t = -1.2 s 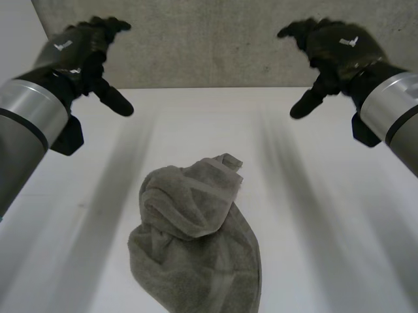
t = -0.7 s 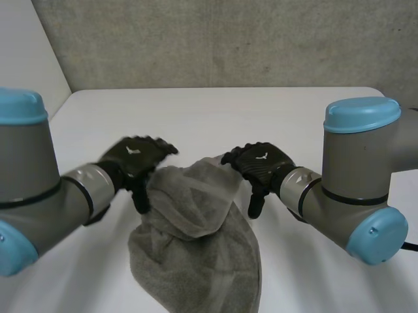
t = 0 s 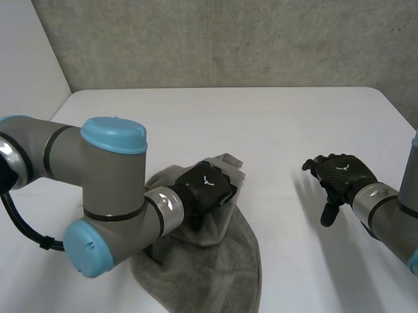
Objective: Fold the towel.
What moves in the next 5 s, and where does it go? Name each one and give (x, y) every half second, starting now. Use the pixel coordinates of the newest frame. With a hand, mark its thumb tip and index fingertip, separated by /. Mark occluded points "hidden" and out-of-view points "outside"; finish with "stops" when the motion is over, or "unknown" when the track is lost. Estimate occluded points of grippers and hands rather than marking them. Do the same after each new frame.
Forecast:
gray towel: (198, 237) (190, 226) (187, 219) (191, 185) (209, 184) (213, 194) (214, 193) (221, 156) (233, 140) (231, 96) (228, 123)
left robot hand: (197, 226)/(233, 190) (137, 151)/(155, 121) (106, 165)/(117, 149) (112, 138)/(122, 117) (152, 208)/(164, 182) (149, 204)/(178, 146) (140, 216)/(158, 176) (132, 161)/(139, 133) (118, 111)/(127, 87) (110, 60)/(119, 39) (116, 124)/(125, 108)
right robot hand: (325, 223)/(304, 168) (287, 215)/(264, 159) (210, 185)/(191, 144) (230, 133)/(214, 108) (274, 209)/(247, 184) (293, 228)/(266, 198) (298, 225)/(273, 196) (321, 156)/(297, 129) (344, 109)/(317, 82) (344, 75)/(320, 44) (318, 145)/(298, 118)

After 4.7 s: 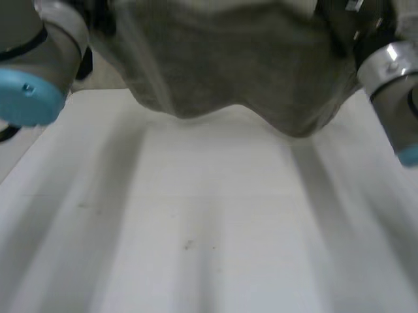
gray towel: (225, 62) (230, 164) (226, 166) (224, 167) (224, 167) (224, 167) (224, 166) (224, 167) (225, 163) (229, 144) (228, 151)
left robot hand: (106, 31)/(112, 12) (123, 186)/(133, 171) (106, 174)/(115, 160) (98, 170)/(106, 156) (98, 172)/(106, 158) (98, 172)/(106, 158) (99, 175)/(106, 160) (99, 177)/(106, 162) (96, 170)/(104, 155) (81, 137)/(91, 122) (80, 127)/(92, 110)
right robot hand: (341, 52)/(320, 20) (303, 207)/(284, 183) (319, 212)/(302, 180) (328, 205)/(317, 181) (337, 209)/(321, 177) (333, 211)/(320, 183) (328, 193)/(316, 171) (326, 197)/(315, 181) (332, 182)/(320, 164) (366, 110)/(353, 99) (381, 91)/(367, 83)

